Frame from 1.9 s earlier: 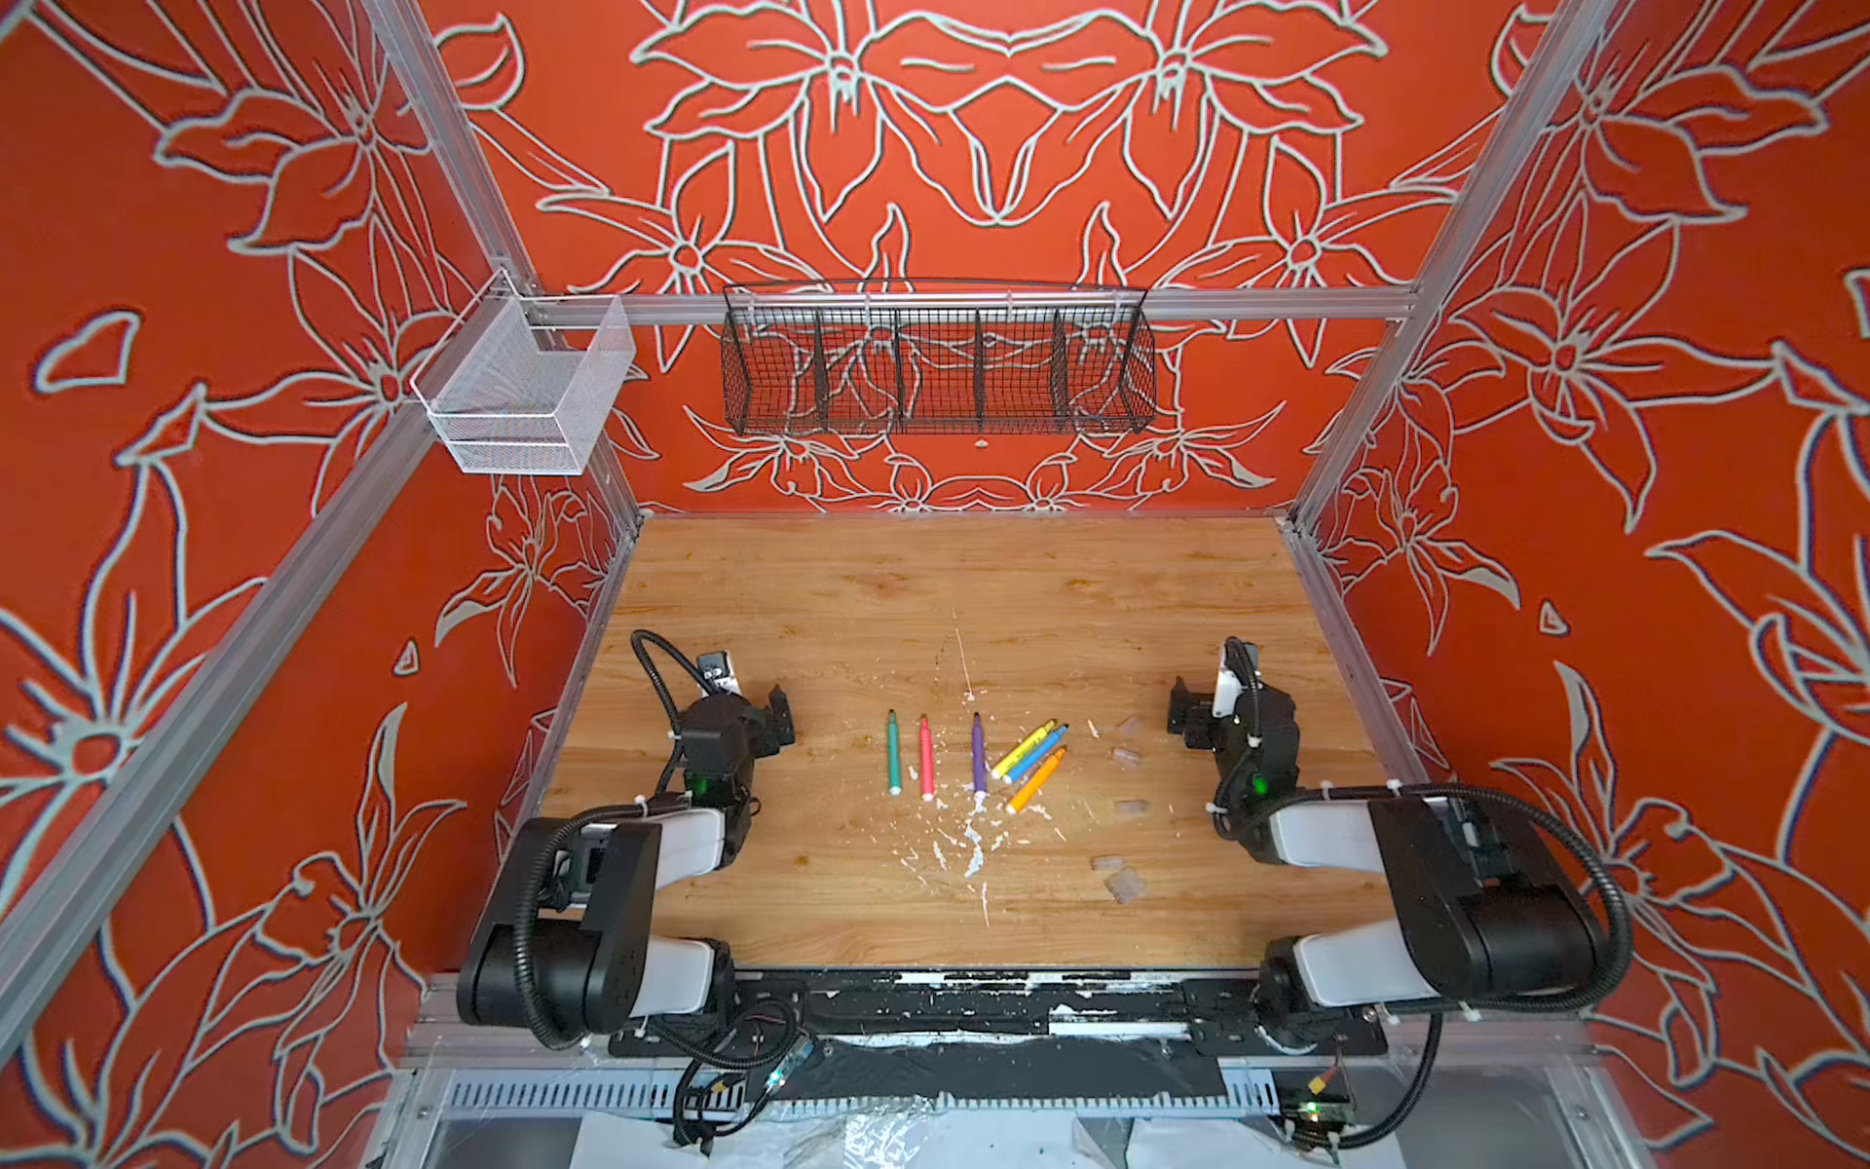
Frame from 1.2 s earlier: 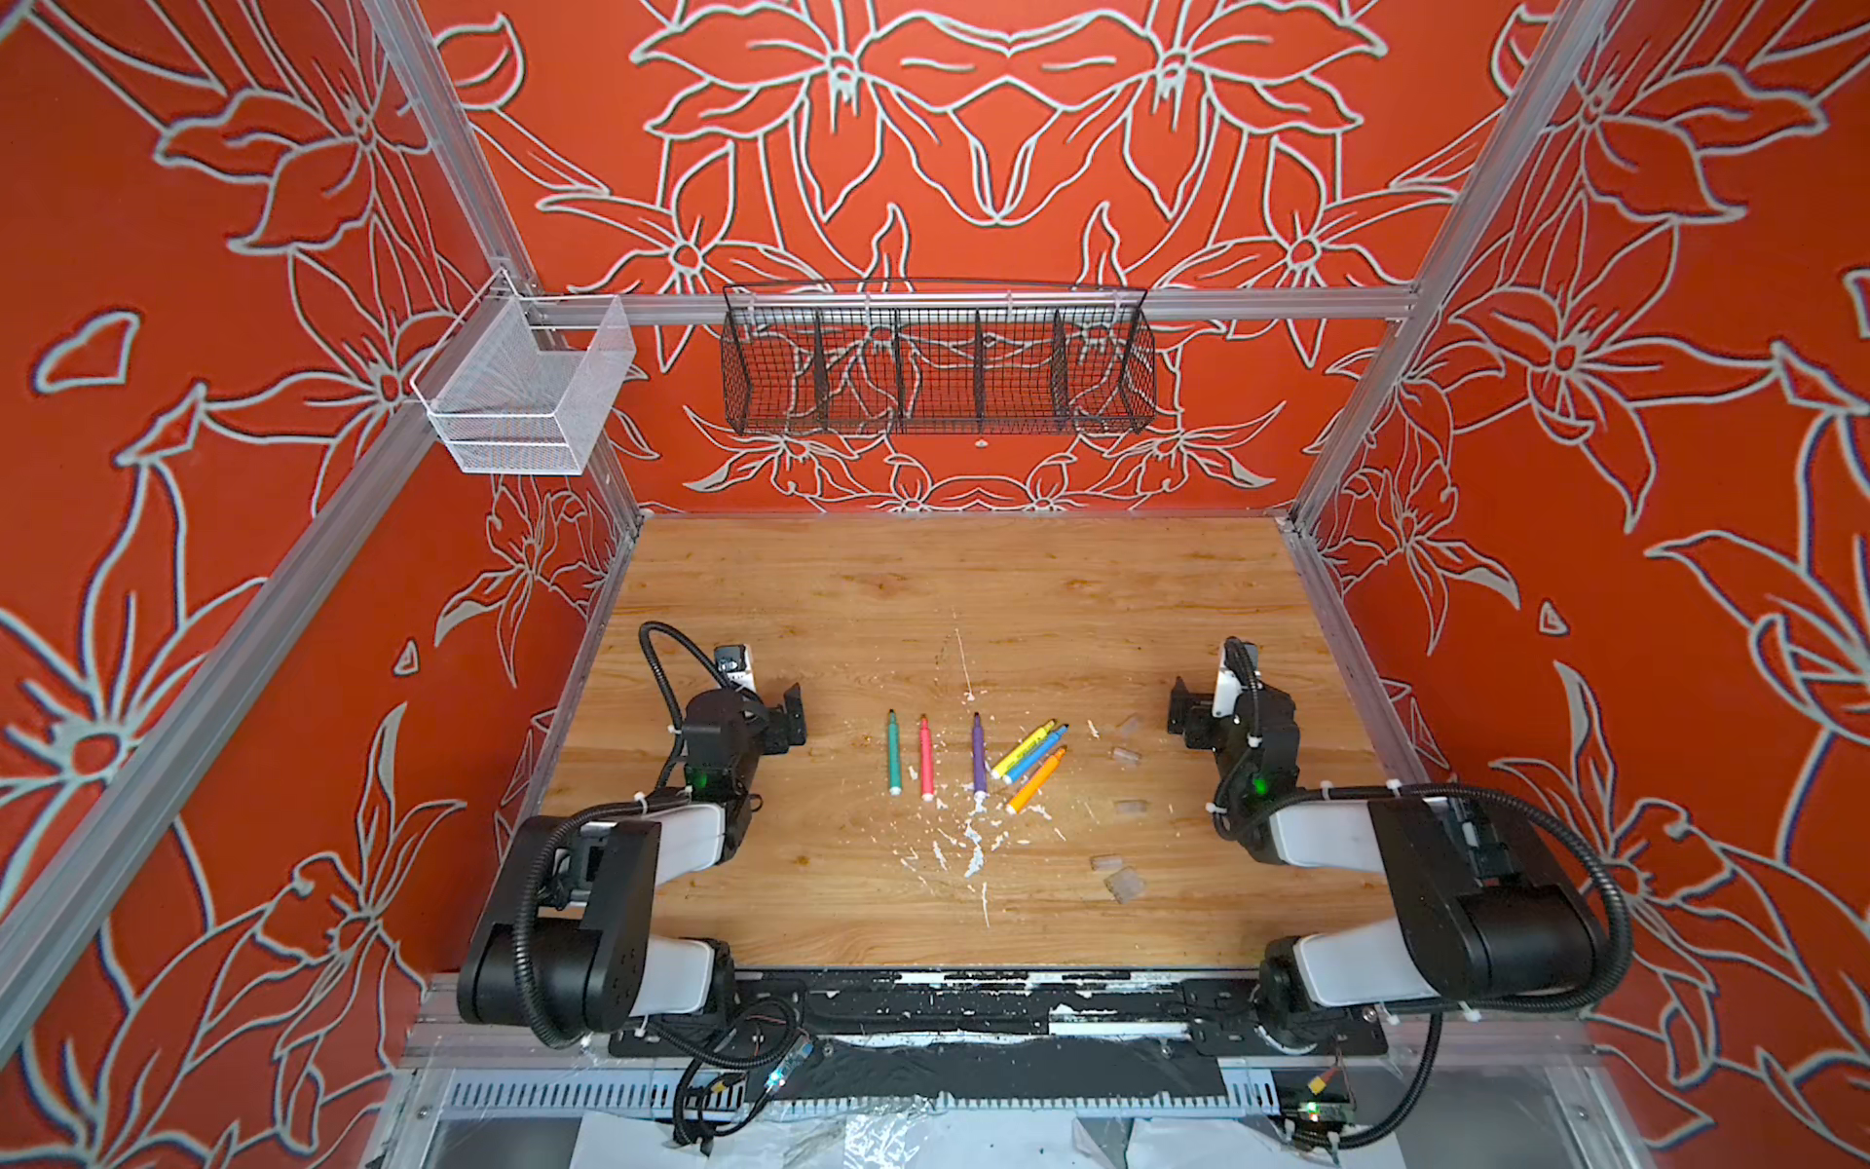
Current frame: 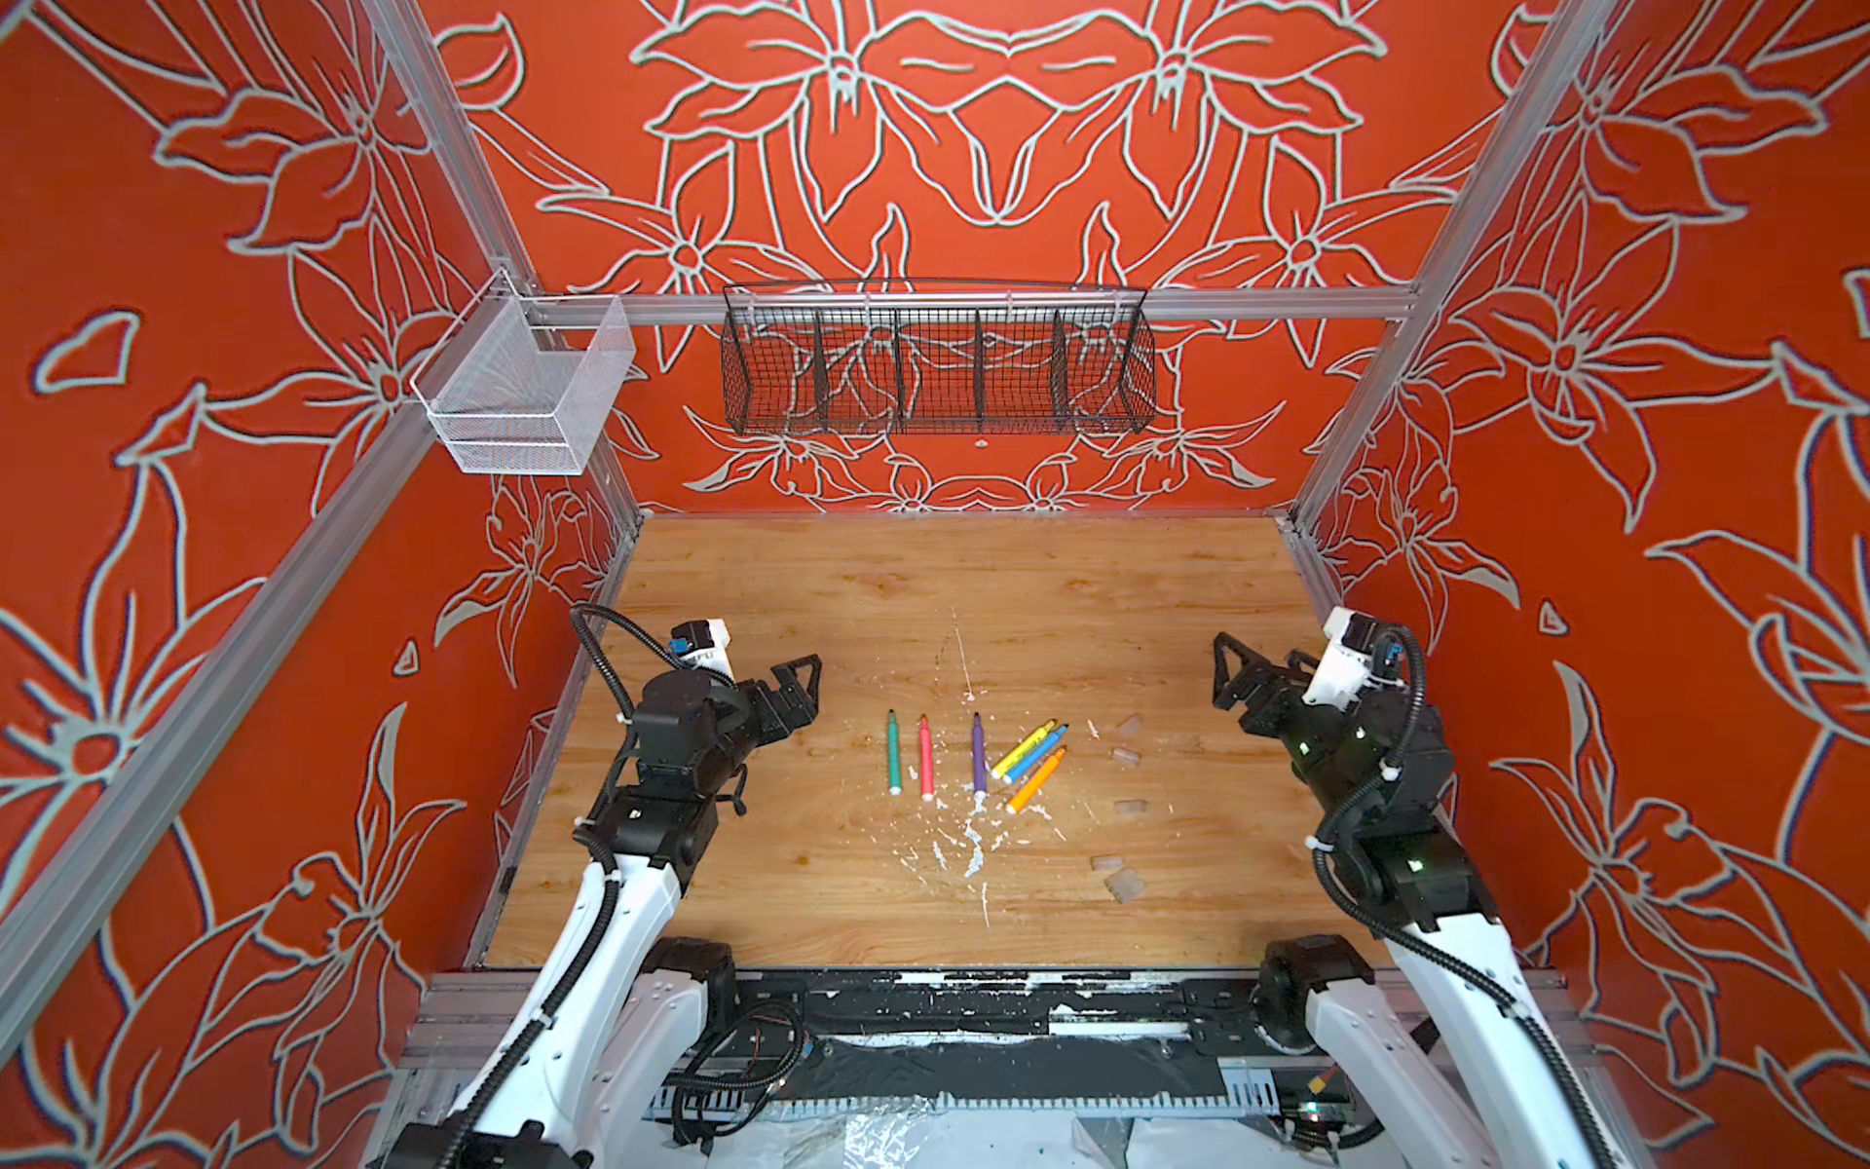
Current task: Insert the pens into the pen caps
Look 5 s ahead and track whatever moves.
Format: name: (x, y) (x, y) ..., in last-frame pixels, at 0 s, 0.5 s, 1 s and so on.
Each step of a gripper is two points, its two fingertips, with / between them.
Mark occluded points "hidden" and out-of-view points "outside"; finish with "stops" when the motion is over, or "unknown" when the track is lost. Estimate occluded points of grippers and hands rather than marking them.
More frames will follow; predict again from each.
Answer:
orange pen: (1037, 777) (1037, 777) hidden hidden hidden hidden hidden (1005, 804) (1005, 804) (999, 815) (997, 818)
left gripper: (809, 658)/(821, 660) (919, 733)/(928, 738) (1011, 776)/(1036, 791) (1026, 783)/(1053, 801) (1021, 786)/(1045, 801) (1020, 788)/(1036, 801) (1013, 796)/(1027, 805) (998, 813)/(1013, 821) (991, 824)/(1008, 830) stops
right gripper: (1215, 640)/(1224, 634) (1203, 706)/(1212, 702) (1215, 714)/(1224, 709) (1211, 722)/(1220, 717) (1210, 725)/(1218, 719) (1210, 725)/(1218, 719) (1217, 713)/(1225, 707) (1132, 747)/(1140, 739) (1026, 792)/(1034, 783) (1002, 772)/(1008, 763) (992, 769)/(1001, 760)

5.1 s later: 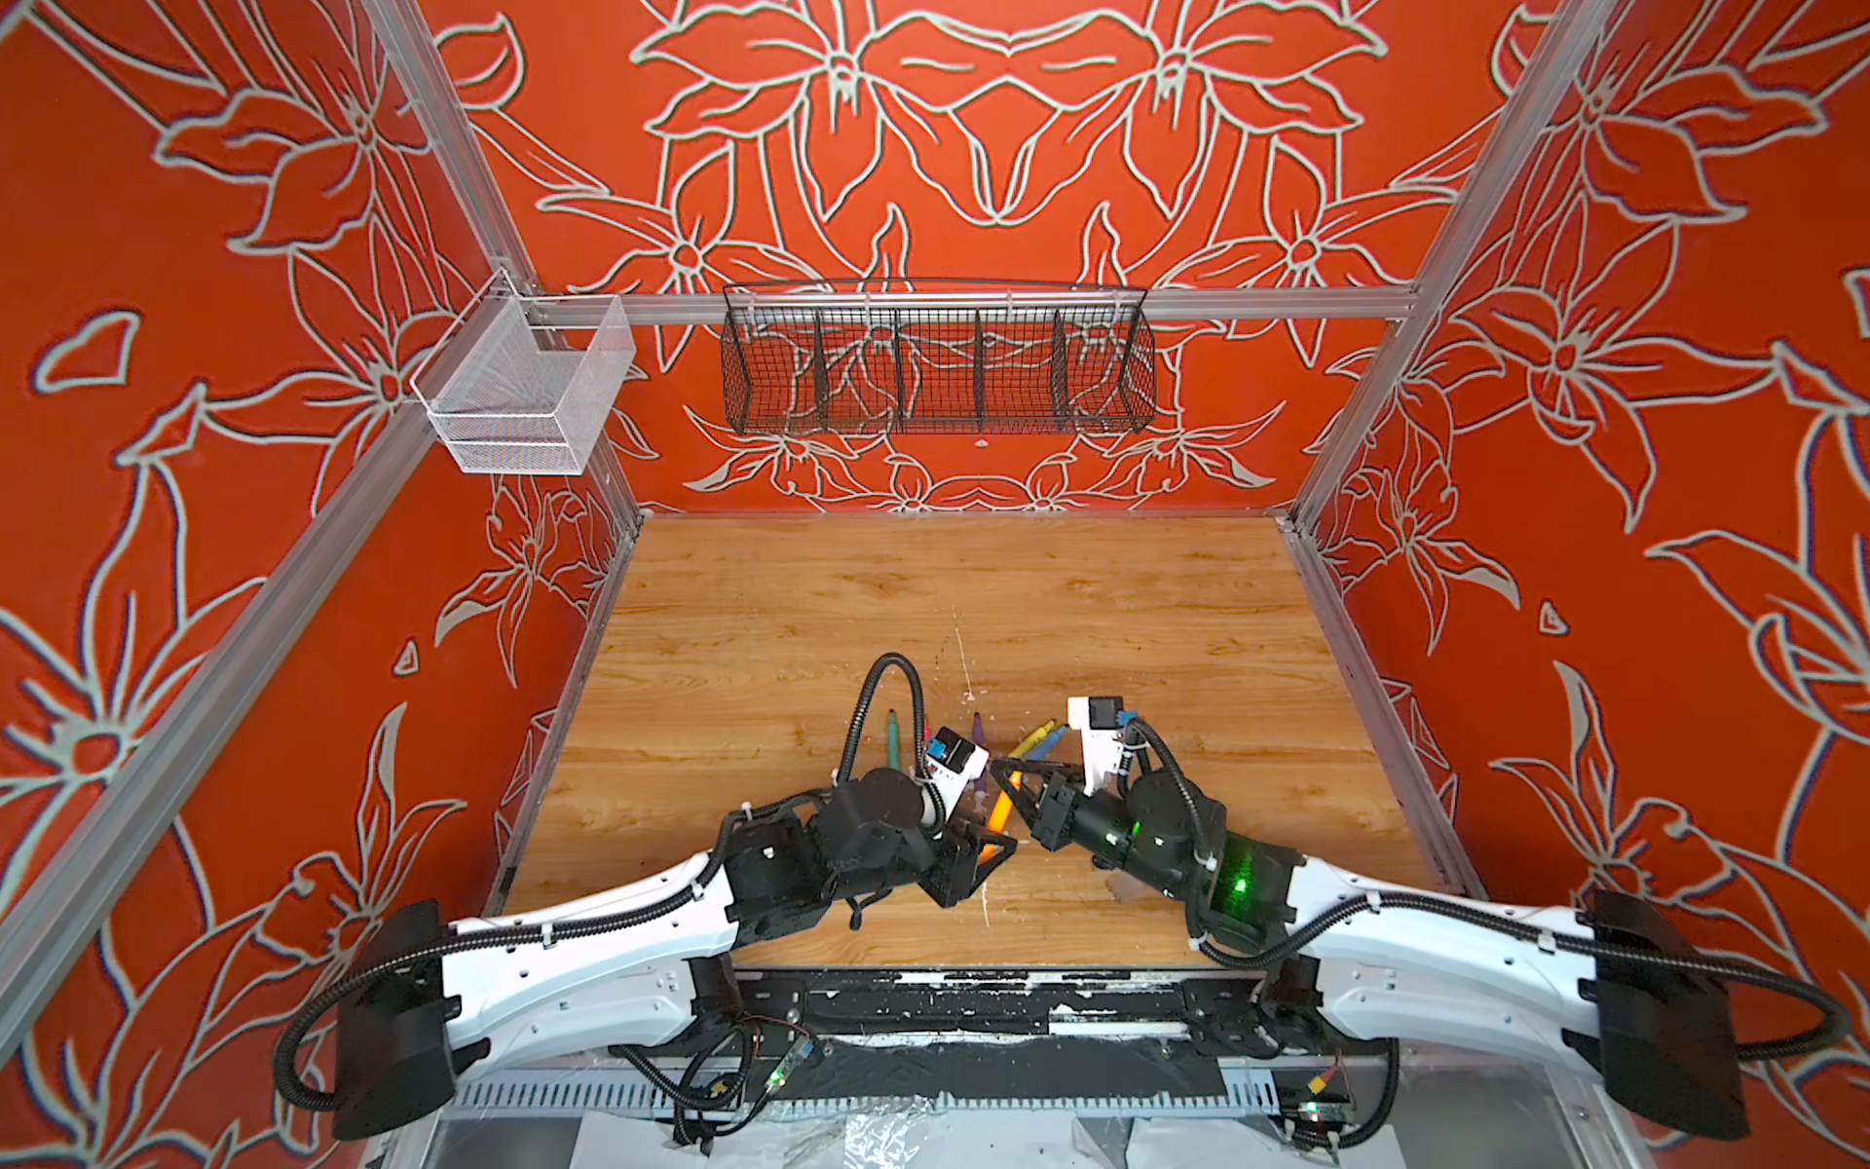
orange pen: (996, 818) (993, 812) (973, 810) (946, 801) (945, 803) (946, 797) (956, 769) (972, 759) (968, 774) (920, 796) (901, 801)
left gripper: (985, 836)/(1011, 845) (985, 830)/(1011, 839) (964, 830)/(991, 836) (940, 822)/(964, 825) (939, 823)/(964, 826) (940, 818)/(966, 821) (950, 789)/(977, 792) (967, 780)/(996, 783) (965, 794)/(995, 800) (918, 816)/(947, 818) (898, 819)/(927, 819)
right gripper: (991, 769)/(999, 760) (991, 774)/(999, 763) (1034, 763)/(1040, 754) (1094, 767)/(1107, 761) (1106, 794)/(1127, 788) (1118, 816)/(1144, 810) (1125, 819)/(1148, 810) (1123, 820)/(1147, 811) (1114, 814)/(1138, 805) (1109, 809)/(1132, 803) (1121, 824)/(1145, 818)

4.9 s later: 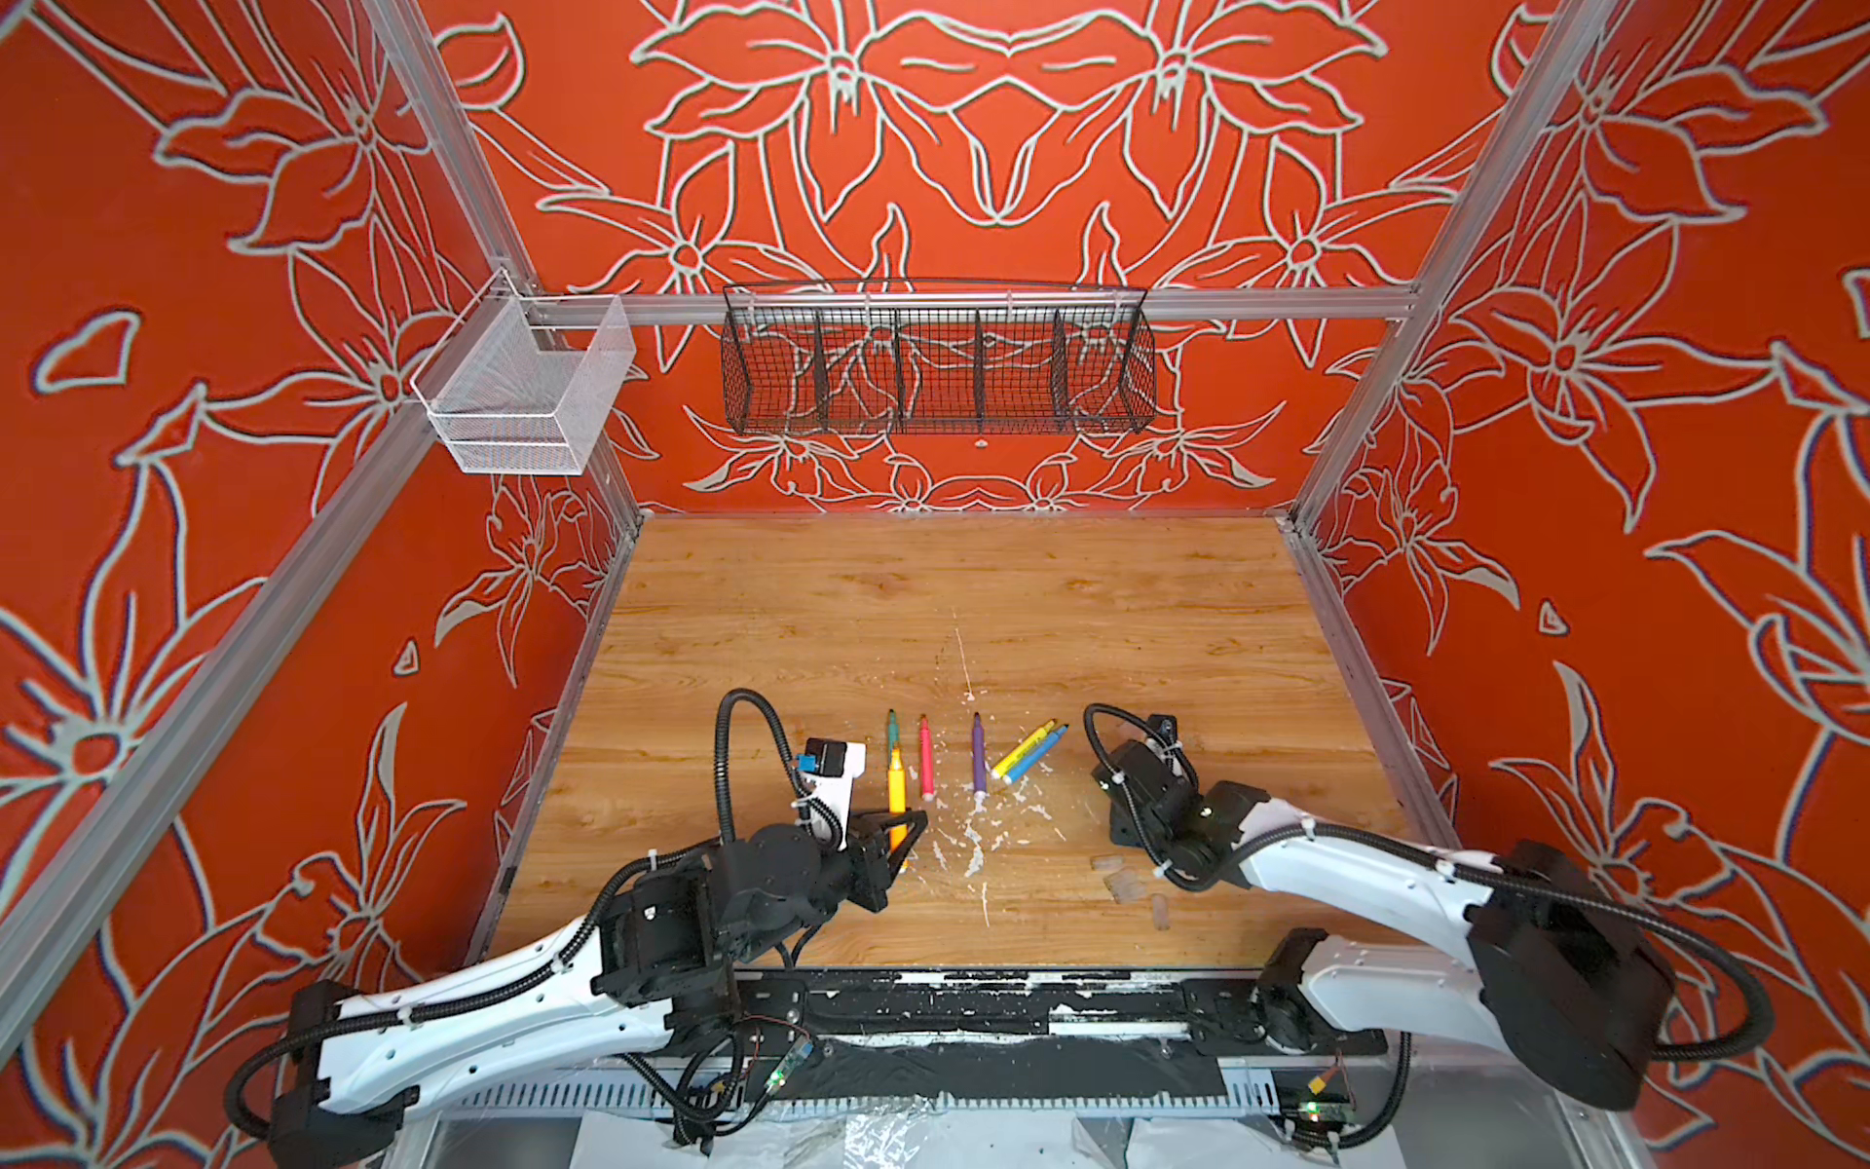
orange pen: (897, 801) (915, 801) (941, 810) (958, 818) (958, 818) (957, 815) (957, 816) (992, 829) (1016, 823) stops
translucent pen cap: (1160, 912) (1160, 912) hidden hidden hidden hidden hidden hidden (1040, 751) stops
left gripper: (894, 818)/(923, 818) (912, 821)/(941, 824) (935, 830)/(964, 836) (953, 839)/(979, 845) (953, 838)/(979, 844) (951, 835)/(978, 841) (951, 836)/(979, 842) (984, 849)/(1010, 856) (1008, 843)/(1034, 854) stops
right gripper: (1113, 818)/(1137, 812) (1151, 845)/(1178, 839) (1154, 912)/(1183, 909) (1145, 918)/(1174, 915) (1144, 917)/(1168, 914) (1140, 915)/(1154, 912) (1137, 892)/(1151, 888) (1115, 783)/(1124, 776) (1054, 751)/(1062, 743) (1035, 745)/(1044, 736) (1037, 745)/(1046, 736)

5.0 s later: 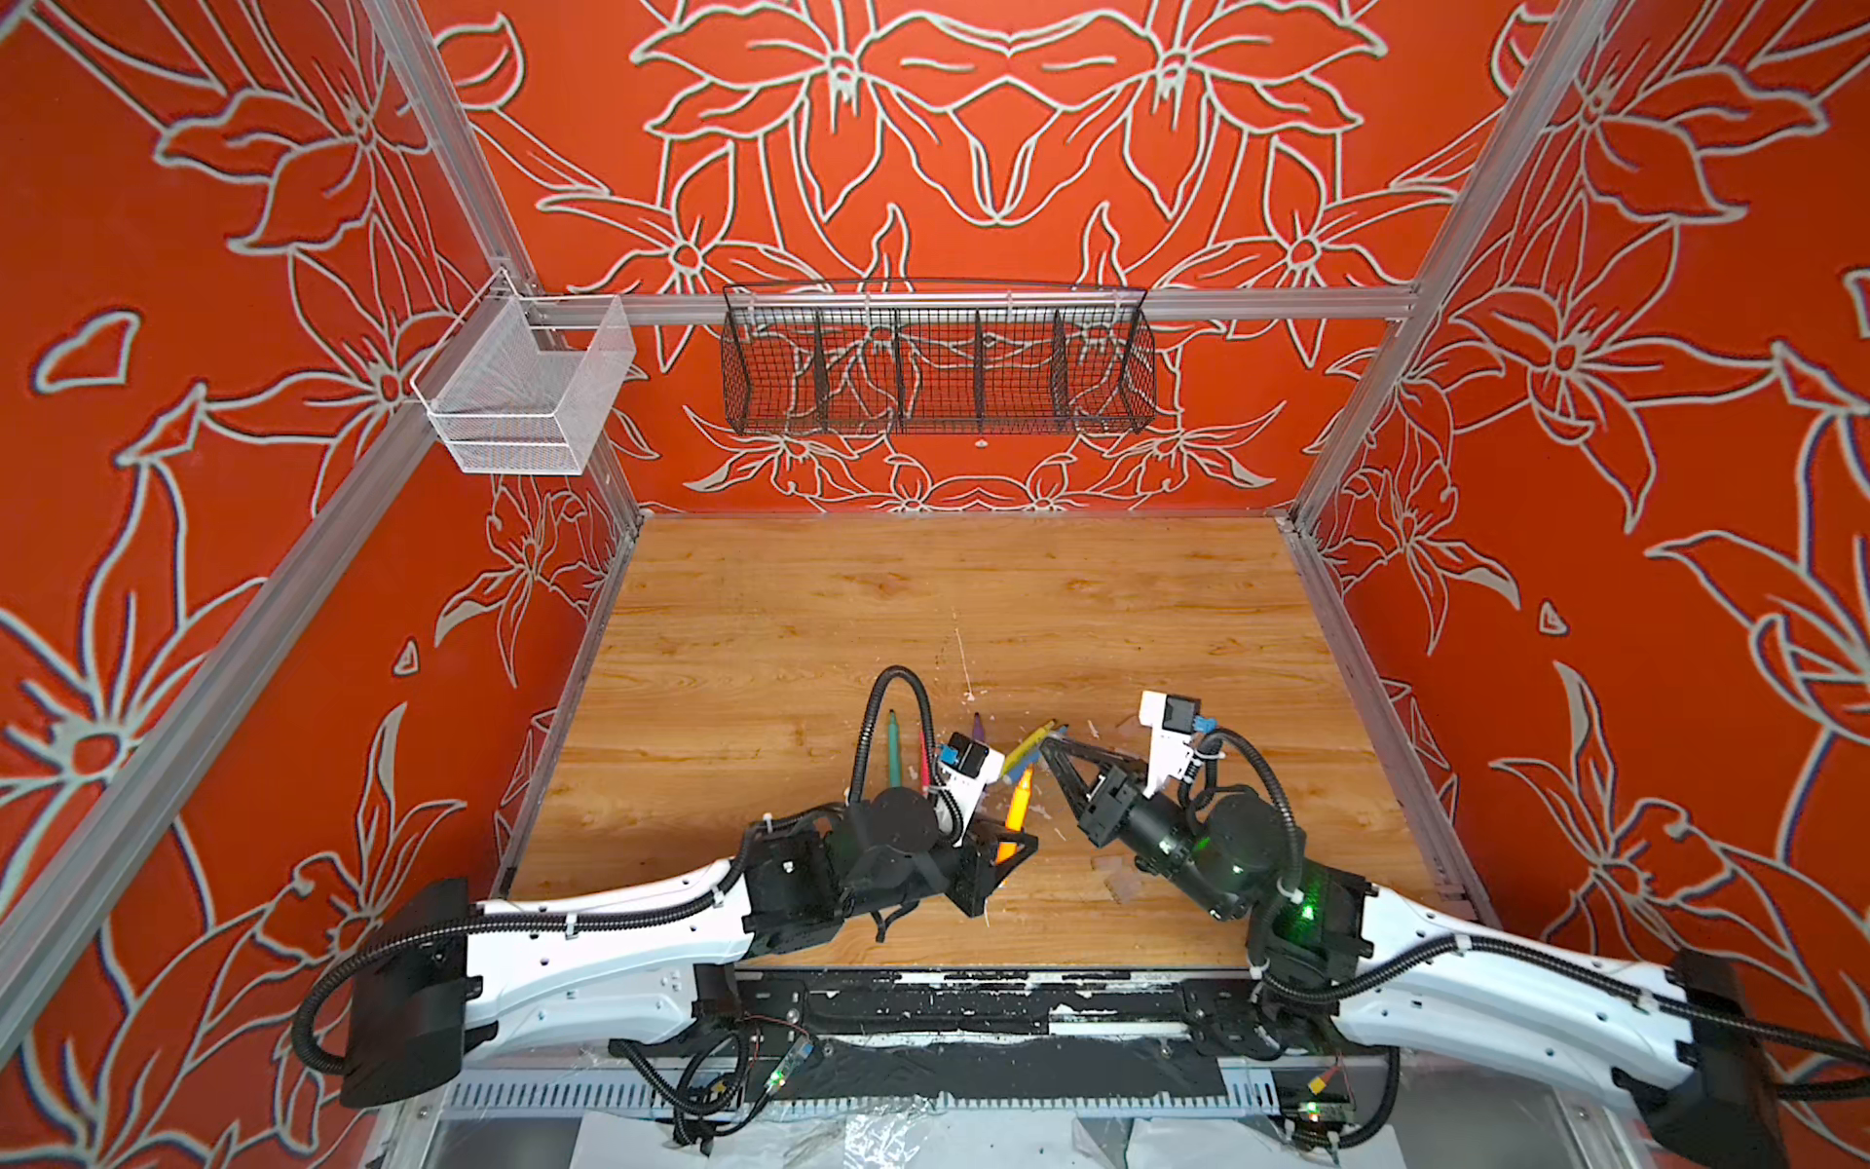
orange pen: (1014, 815) (1014, 815) (1009, 820) (1006, 807) (1008, 815) (1007, 817) (1005, 816) (1003, 801) (1002, 798) (995, 800) (970, 752)
translucent pen cap: (1040, 751) (1031, 751) (1026, 761) (1021, 744) (1024, 763) (1023, 767) (1020, 766) (1020, 752) (1022, 748) (1016, 750) (989, 704)
left gripper: (1008, 833)/(1034, 842) (1008, 833)/(1034, 842) (1003, 838)/(1029, 844) (1000, 818)/(1026, 824) (1002, 831)/(1028, 839) (1001, 835)/(1027, 842) (1000, 833)/(1026, 839) (995, 817)/(1021, 822) (993, 812)/(1020, 821) (989, 815)/(1015, 824) (962, 767)/(989, 773)
right gripper: (1037, 745)/(1046, 736) (1028, 745)/(1037, 736) (1021, 757)/(1030, 749) (1010, 767)/(1021, 758) (1031, 771)/(1050, 755) (1024, 767)/(1041, 752) (1008, 761)/(1021, 749) (1010, 746)/(1019, 734) (1013, 745)/(1022, 733) (1004, 748)/(1016, 738) (1008, 772)/(1032, 757)

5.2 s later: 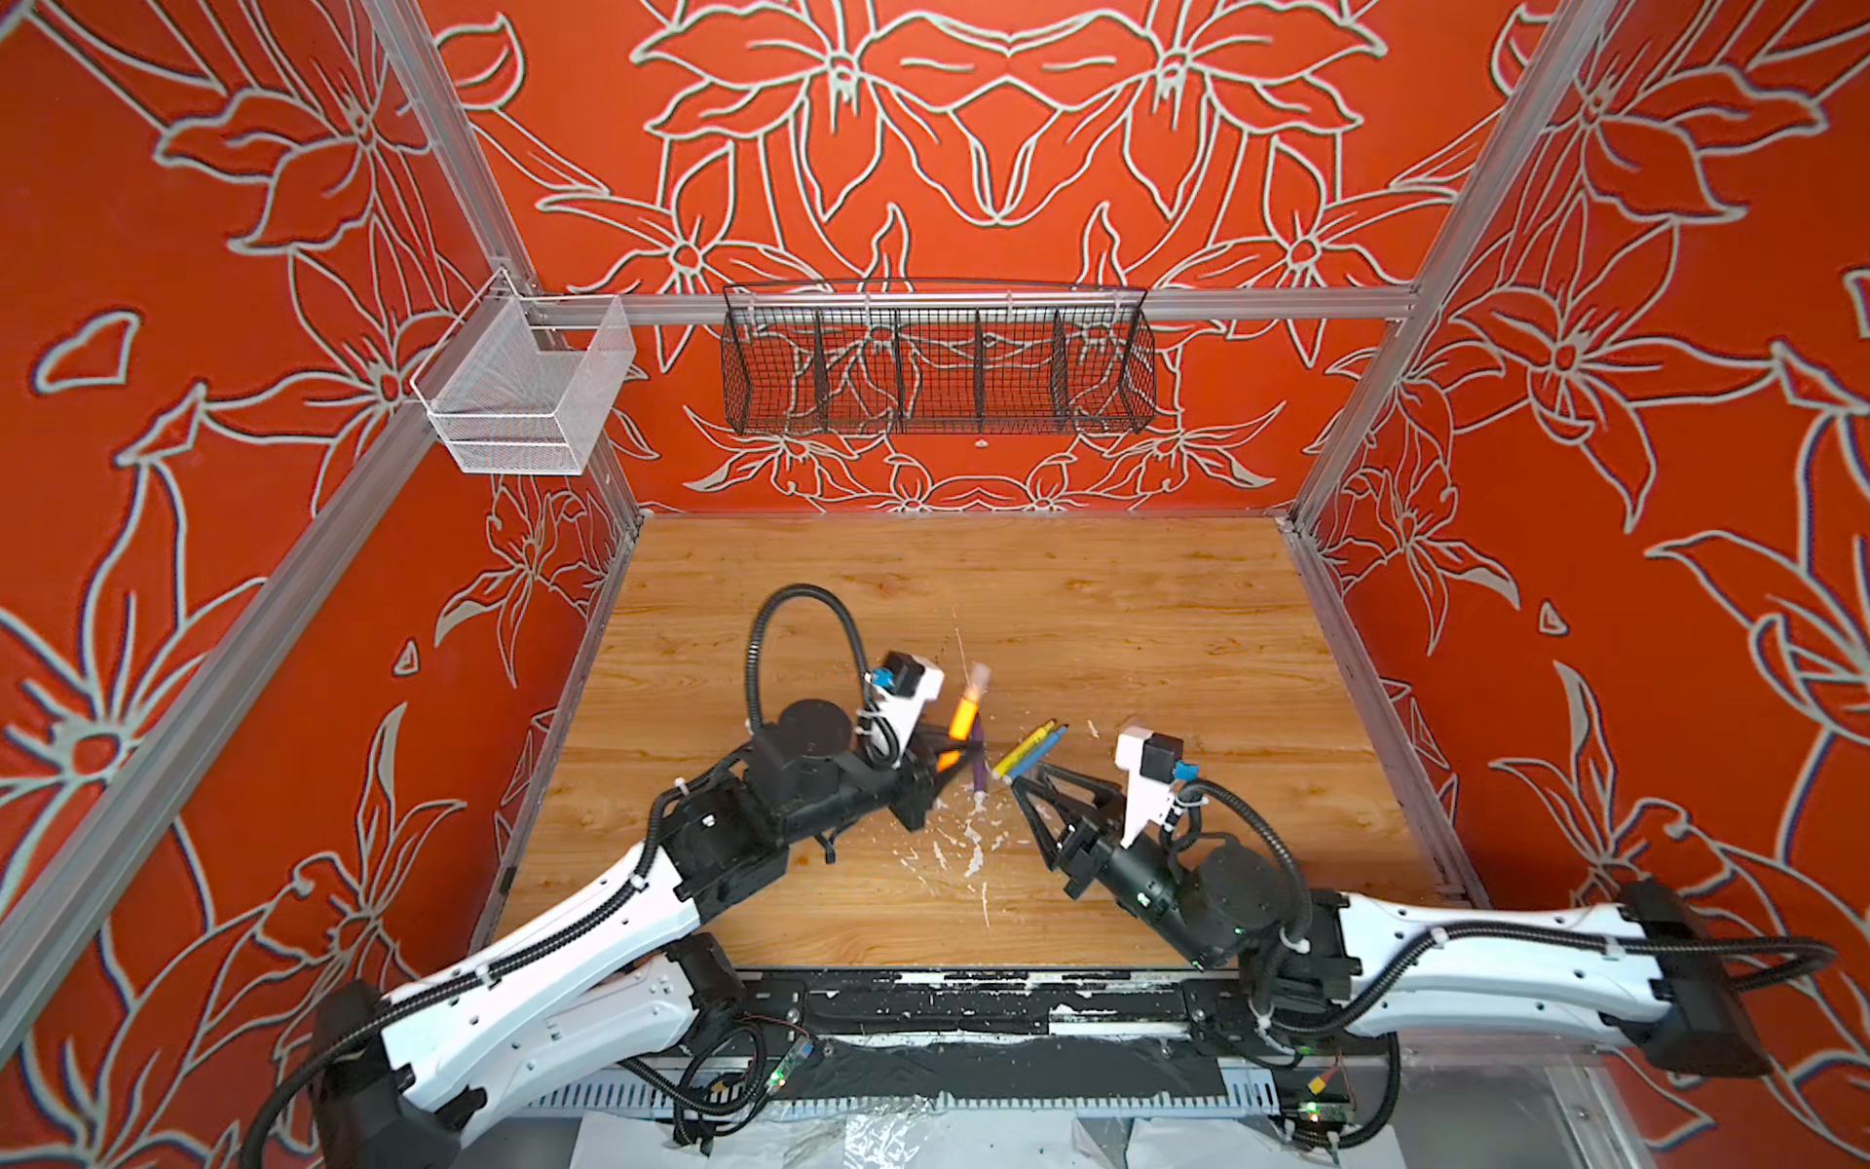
orange pen: (958, 728) hidden hidden (818, 742) hidden (853, 748) hidden hidden hidden hidden (853, 748)
green pen: hidden (894, 751) (894, 751) (894, 751) (894, 751) (894, 751) (894, 751) hidden hidden hidden (988, 783)
translucent pen cap: (976, 681) hidden hidden hidden hidden hidden hidden hidden hidden hidden (850, 710)
left gripper: (950, 742)/(976, 748) (839, 743)/(861, 745) (802, 748)/(820, 748) (828, 742)/(846, 742) (843, 742)/(865, 742) (850, 745)/(876, 745) (876, 753)/(903, 756) (883, 760)/(910, 763) (885, 760)/(905, 763) (889, 763)/(906, 768) (939, 792)/(956, 798)
right gripper: (1011, 783)/(1040, 766) (1123, 727)/(1147, 714) (1185, 712)/(1195, 707) (1188, 731)/(1197, 726) (1176, 738)/(1185, 732) (1175, 736)/(1183, 731) (1175, 736)/(1183, 731) (1175, 736)/(1183, 731) (1175, 736)/(1183, 731) (1161, 722)/(1169, 717) (1078, 743)/(1086, 735)

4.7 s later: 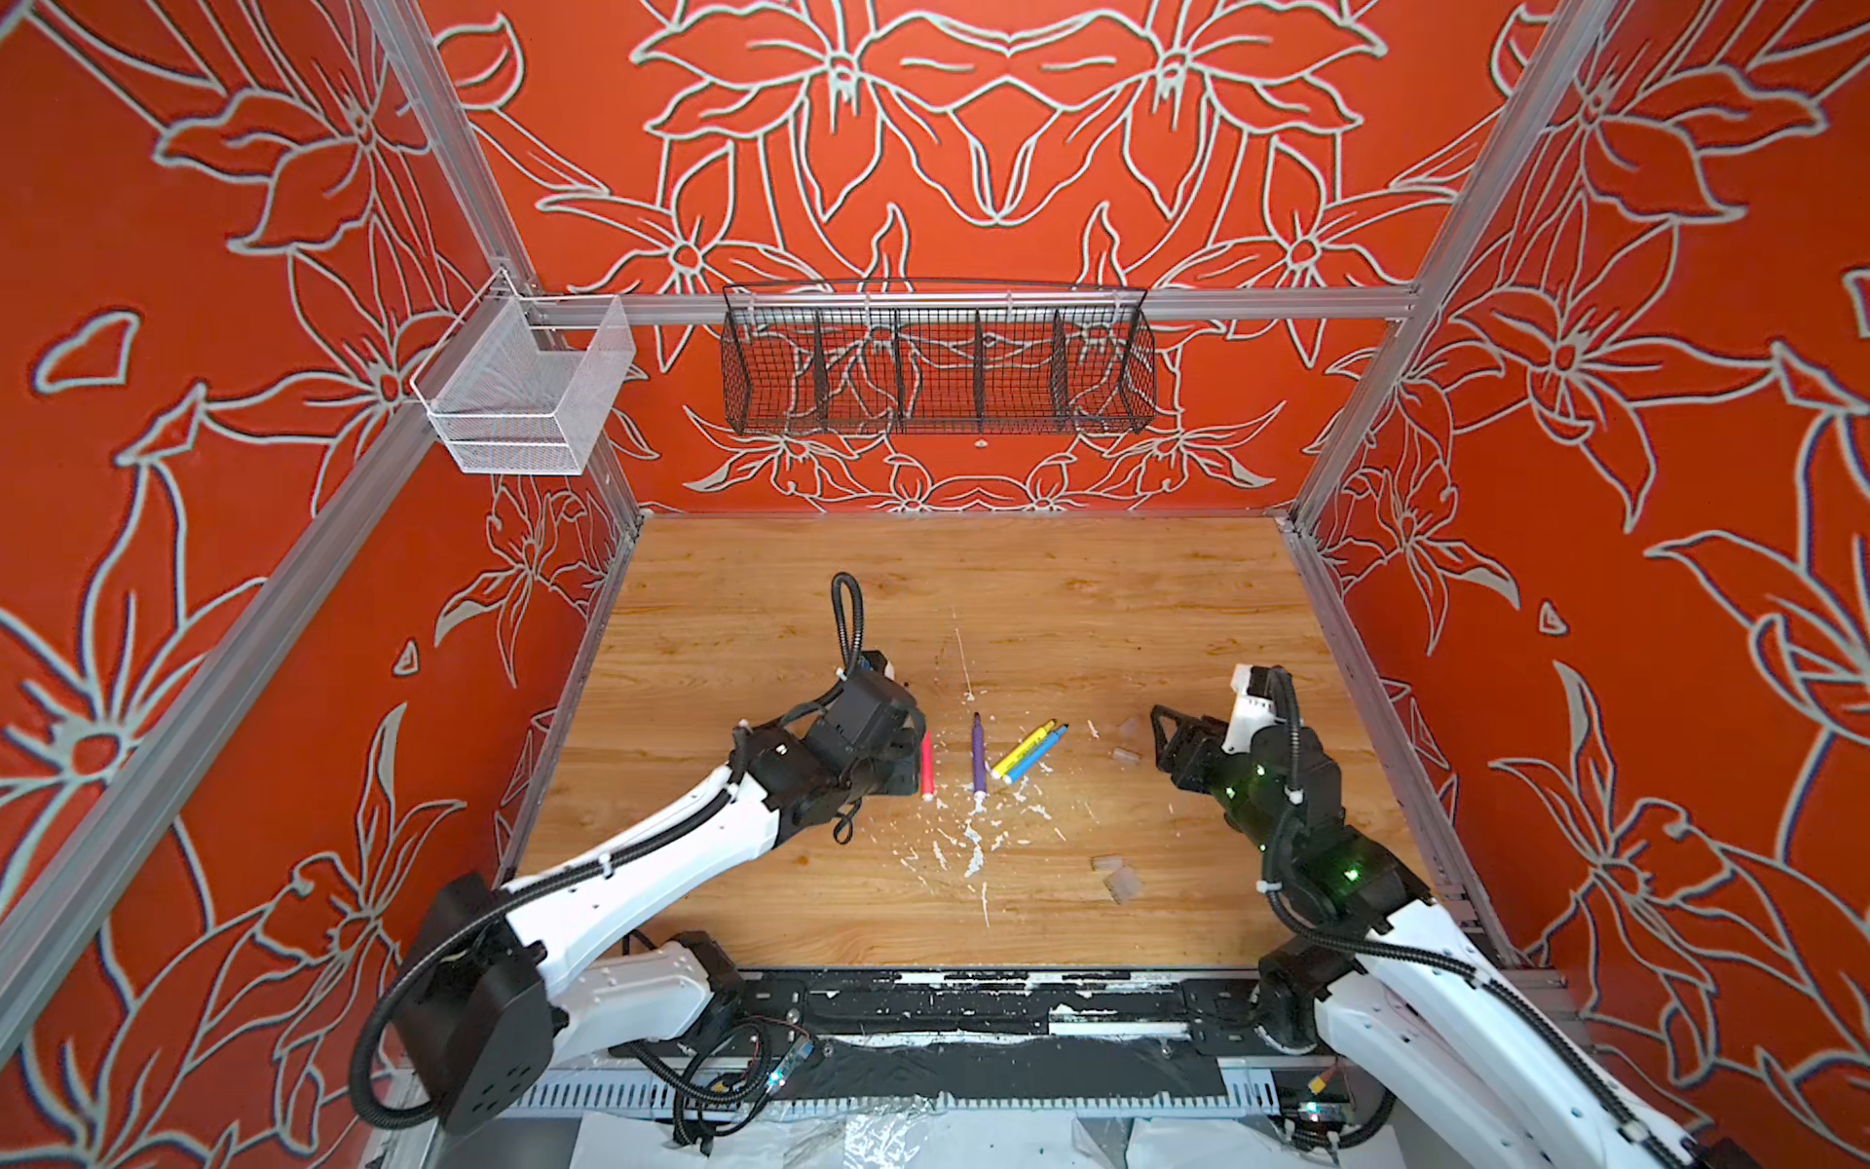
green pen: hidden (988, 783) (1031, 815) (1029, 813) (1028, 808) (1033, 809) (997, 783) (969, 780) (947, 777) stops
left gripper: (891, 766)/(909, 772) (970, 810)/(988, 815) (1017, 830)/(1034, 839) (1014, 828)/(1032, 836) (1016, 825)/(1036, 833) (1024, 824)/(1049, 835) (989, 798)/(1012, 806) (962, 796)/(989, 803) (941, 795)/(970, 801) stops
right gripper: (1151, 713)/(1160, 707) (1028, 763)/(1037, 754) (1031, 766)/(1040, 757) (1024, 768)/(1033, 759) (1018, 778)/(1027, 769) (1026, 780)/(1035, 772) (1048, 760)/(1057, 750) (1079, 758)/(1087, 738) (1099, 754)/(1104, 728) (1103, 764)/(1109, 737) (1109, 768)/(1115, 744)

